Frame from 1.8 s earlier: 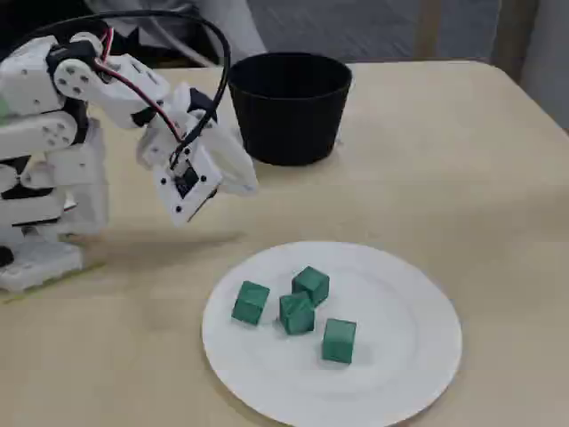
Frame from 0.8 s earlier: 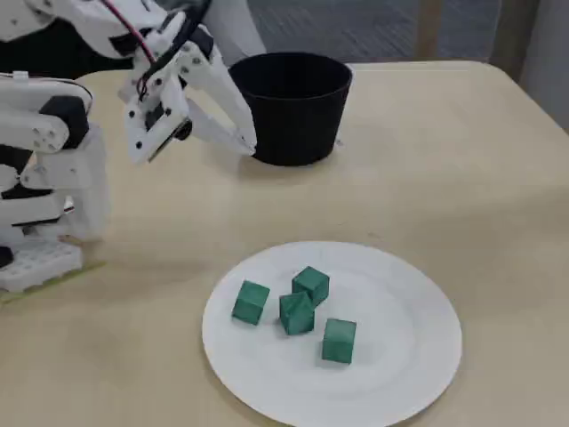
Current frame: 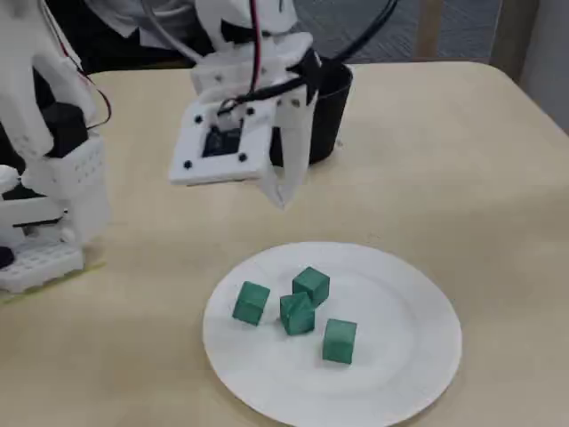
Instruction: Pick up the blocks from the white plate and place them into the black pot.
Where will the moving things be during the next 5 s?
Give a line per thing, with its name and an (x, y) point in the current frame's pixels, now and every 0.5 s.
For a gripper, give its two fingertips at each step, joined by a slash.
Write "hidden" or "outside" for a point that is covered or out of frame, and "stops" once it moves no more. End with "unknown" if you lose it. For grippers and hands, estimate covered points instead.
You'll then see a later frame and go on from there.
green block: (339, 341) (339, 341) (339, 341) (339, 341) (339, 341) (336, 342) (356, 177) (355, 44) (289, 47) hidden hidden
gripper: (283, 205)/(283, 205) (261, 262)/(261, 262) (265, 282)/(308, 294) (288, 313)/(347, 332) (305, 324)/(373, 344) (325, 350)/(357, 360) (368, 286)/(392, 288) (346, 36)/(363, 27) (288, 62)/(300, 53) (297, 71)/(325, 49) (328, 77)/(328, 77)

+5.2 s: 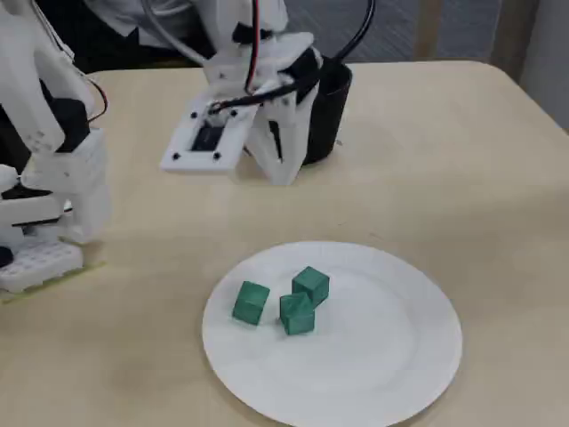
green block: (310, 286) (311, 287) (311, 288) (312, 288) (312, 288) (310, 287) (315, 258) (388, 136) (305, 17) (309, 61) hidden
gripper: (293, 174)/(293, 174) (287, 244)/(287, 244) (301, 274)/(332, 290) (318, 277)/(352, 292) (288, 237)/(327, 252) (277, 265)/(324, 291) (293, 280)/(310, 288) (375, 141)/(394, 135) (300, 25)/(312, 12) (302, 63)/(314, 53) (297, 71)/(305, 65)

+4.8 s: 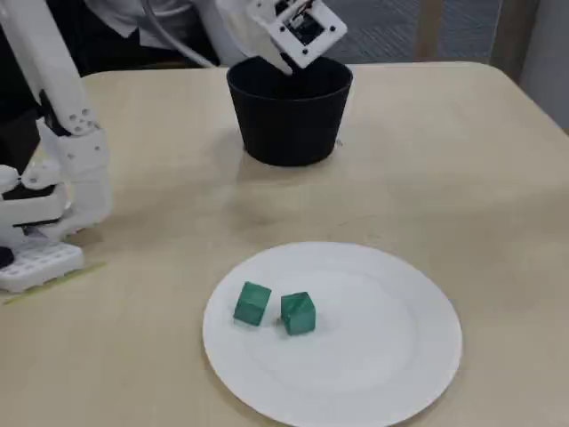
green block: (298, 313) (298, 313) (298, 313) (298, 313) (298, 313) (298, 313) (298, 313) (298, 313) (298, 316) (414, 222) (383, 12)
gripper: (295, 70)/(327, 45) (345, 82)/(345, 82) (324, 193)/(324, 193) (249, 258)/(249, 258) (239, 286)/(243, 313) (261, 267)/(276, 305) (270, 276)/(287, 315) (280, 296)/(297, 331) (288, 313)/(296, 328) (395, 243)/(414, 246) (381, 27)/(394, 11)

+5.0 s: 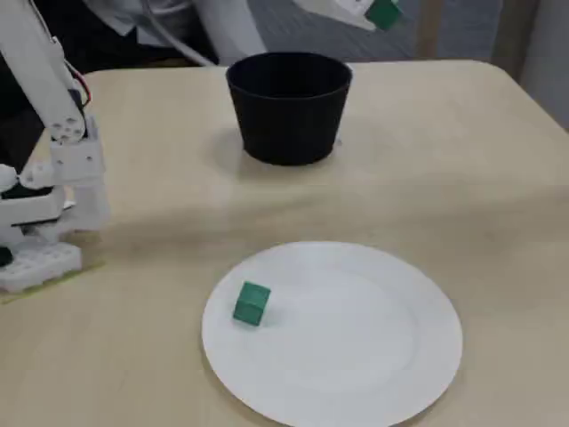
green block: (383, 12) (301, 26) (292, 75) hidden hidden hidden hidden hidden hidden hidden hidden
green block: (252, 303) (252, 303) (252, 303) (252, 303) (252, 303) (252, 303) (252, 303) (253, 302) (255, 300) (258, 297) (323, 231)
gripper: (381, 27)/(394, 11) (301, 34)/(310, 20) (284, 75)/(295, 60) (297, 61)/(299, 58) (251, 208)/(251, 208) (242, 264)/(242, 264) (232, 291)/(267, 296) (215, 284)/(272, 297) (232, 298)/(290, 312) (237, 306)/(260, 314) (305, 275)/(326, 275)

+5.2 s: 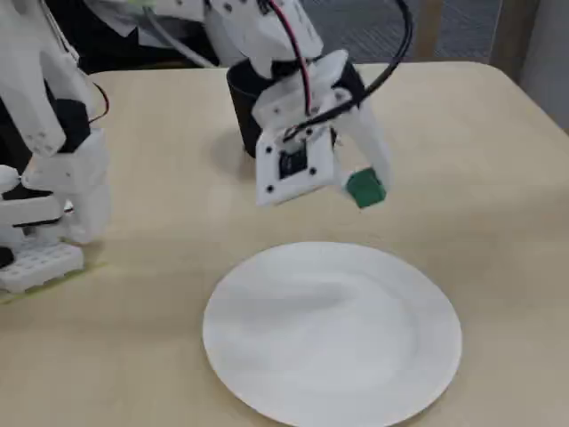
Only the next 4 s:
green block: (365, 188) (327, 1) hidden (302, 97) hidden hidden hidden hidden hidden
gripper: (360, 208)/(381, 202) (325, 4)/outside (290, 40)/(297, 25) (283, 64)/(309, 19) (330, 89)/(330, 89) (270, 155)/(270, 155) (262, 188)/(262, 188) (261, 185)/(262, 185) (272, 174)/(272, 174)

